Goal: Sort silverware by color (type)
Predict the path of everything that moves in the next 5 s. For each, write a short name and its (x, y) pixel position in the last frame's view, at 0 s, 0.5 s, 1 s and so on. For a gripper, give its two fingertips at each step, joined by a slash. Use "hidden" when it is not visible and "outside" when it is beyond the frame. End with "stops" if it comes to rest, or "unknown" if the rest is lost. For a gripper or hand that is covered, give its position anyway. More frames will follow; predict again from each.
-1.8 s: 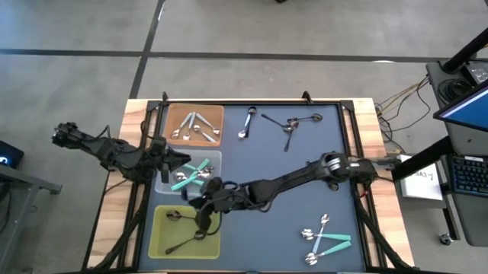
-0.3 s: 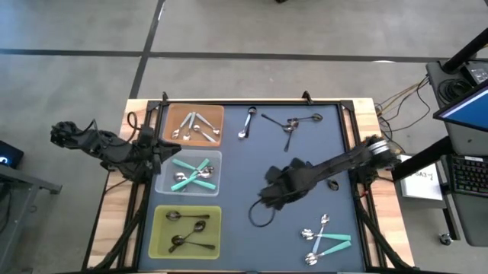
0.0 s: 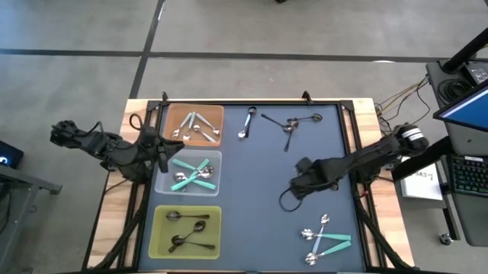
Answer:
dark metal spoon: (323, 176) (323, 176) (323, 175) (303, 169) (262, 162) (231, 161) (208, 160) (208, 158) (206, 161) (193, 191) (178, 226)
robot's left gripper: (184, 143)/(185, 145) (177, 129)/(178, 131) (171, 124)/(172, 125) (172, 126)/(173, 127) (190, 148)/(192, 150) (201, 153)/(204, 158) (197, 144)/(201, 149) (199, 146)/(199, 146) (201, 151)/(201, 151) (194, 194)/(194, 194) (180, 220)/(180, 220)
robot's right gripper: (306, 181)/(309, 179) (320, 178)/(326, 176) (324, 178)/(329, 176) (318, 178)/(318, 178) (259, 163)/(259, 163) (225, 162)/(225, 162) (208, 157)/(208, 157) (209, 156)/(209, 156) (225, 167)/(227, 162) (266, 184)/(269, 179) (287, 211)/(289, 206)

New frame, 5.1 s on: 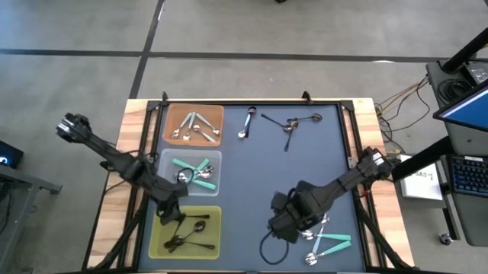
dark metal spoon: (175, 233) (187, 237) (194, 240) stops
teal-handled spoon: (326, 235) (326, 235) (326, 235) (326, 237) (328, 235) (304, 214) (266, 184) (249, 171) (234, 160) (222, 152) (221, 151)
robot's left gripper: (182, 221)/(182, 221) (195, 231)/(194, 235) (199, 236)/(196, 239) (202, 233)/(198, 236) (206, 228)/(202, 231) (210, 221)/(207, 225) (214, 201)/(210, 207) (223, 168)/(222, 174) (222, 151)/(223, 157) (217, 144)/(218, 150) (217, 140)/(219, 146)
robot's right gripper: (293, 214)/(296, 209) (321, 232)/(323, 227) (328, 237)/(329, 234) (327, 237)/(329, 234) (326, 233)/(327, 230) (317, 225)/(317, 224) (264, 185)/(265, 185) (235, 163)/(236, 163) (218, 155)/(218, 154) (220, 150)/(221, 149) (218, 148)/(218, 147)

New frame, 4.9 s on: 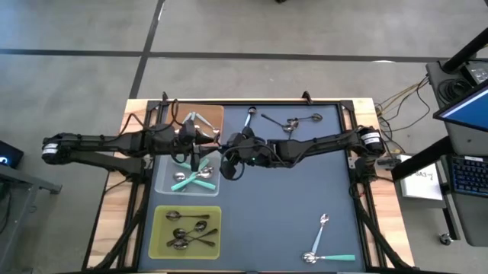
teal-handled spoon: (221, 151) (220, 151) (218, 150) (185, 155) (181, 159) (192, 163) stops
pale blue-handled small spoon: (320, 234) (320, 234) (320, 234) (320, 234) (320, 234) hidden hidden hidden (313, 221) (288, 193) (253, 155)
robot's left gripper: (216, 141)/(218, 147) (220, 141)/(220, 143) (220, 143)/(220, 143) (194, 156)/(194, 156) (184, 162)/(184, 162) (191, 167)/(191, 172) (200, 167)/(201, 173) (201, 167)/(202, 173) (202, 166)/(202, 172) (207, 159)/(207, 166) (218, 158)/(218, 163)
robot's right gripper: (219, 149)/(219, 147) (217, 148)/(217, 147) (217, 150)/(220, 145) (252, 173)/(256, 169) (281, 205)/(286, 202) (299, 234)/(305, 231) (314, 243)/(321, 242) (317, 240)/(323, 239) (320, 233)/(321, 233) (289, 196)/(289, 196) (256, 161)/(256, 160)

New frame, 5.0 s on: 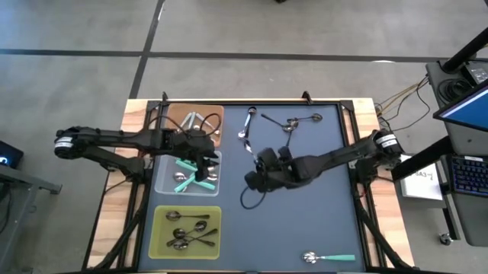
pale blue-handled small spoon: (253, 155) (242, 148) (239, 146) (237, 145) (235, 144) (206, 124) (205, 125) (207, 128) stops
robot's left gripper: (218, 158)/(218, 163) (232, 150)/(233, 155) (233, 139)/(234, 144) (236, 138)/(236, 142) (234, 140)/(234, 140) (204, 113)/(204, 113) (191, 109)/(194, 112) (207, 110)/(210, 115) (214, 122)/(216, 125) (221, 119)/(221, 122) (220, 122)/(219, 125)
robot's right gripper: (256, 161)/(256, 160) (247, 151)/(247, 151) (240, 147)/(241, 147) (237, 146)/(238, 145) (239, 145)/(240, 143) (268, 172)/(272, 170) (281, 191)/(286, 190) (302, 229)/(307, 226) (318, 262)/(320, 257) (324, 261)/(325, 256) (324, 255)/(325, 254)

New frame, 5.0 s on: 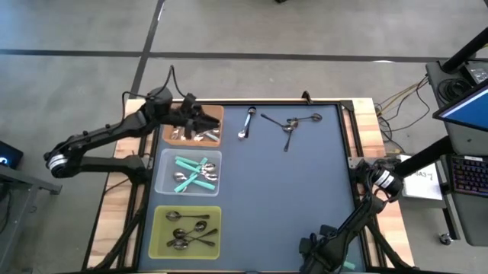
teal-handled spoon: (330, 259) hidden (283, 215) (258, 182) (241, 159) (226, 131) (222, 121) (217, 117) (215, 116) hidden hidden
robot's left gripper: (220, 122)/(219, 125) (210, 137)/(210, 141) (212, 147)/(212, 151) (211, 149)/(210, 153) (211, 142)/(212, 147) (213, 142)/(214, 147) (217, 128)/(219, 133) (218, 118)/(220, 122) (219, 118)/(221, 120) (219, 119)/(219, 120) (192, 146)/(192, 147)
robot's right gripper: (324, 255)/(325, 254) (309, 241)/(309, 241) (278, 198)/(278, 197) (249, 171)/(249, 171) (236, 156)/(237, 155) (222, 128)/(222, 127) (218, 113)/(219, 113) (214, 111)/(214, 110) (211, 111)/(212, 110) (214, 110)/(216, 108) (251, 122)/(254, 117)

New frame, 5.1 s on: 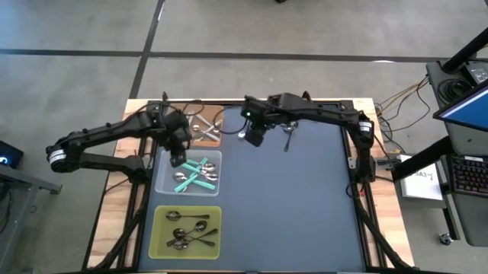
dark metal spoon: (278, 123) (278, 123) (278, 123) (278, 123) (278, 123) (277, 122) (272, 124) (260, 129) (248, 134) (236, 139) (219, 183)
robot's left gripper: (186, 152)/(186, 153) (182, 157)/(184, 163) (201, 151)/(203, 156) (211, 143)/(214, 146) (214, 137)/(217, 140) (215, 137)/(218, 140) (217, 145)/(220, 148) (238, 145)/(240, 149) (242, 142)/(244, 146) (222, 151)/(224, 156) (190, 157)/(193, 161)
robot's right gripper: (257, 125)/(259, 121) (278, 133)/(280, 129) (289, 128)/(292, 126) (279, 123)/(281, 120) (275, 125)/(277, 123) (277, 124)/(277, 123) (269, 124)/(269, 124) (254, 124)/(254, 124) (248, 122)/(248, 122) (236, 140)/(236, 140) (213, 184)/(213, 184)

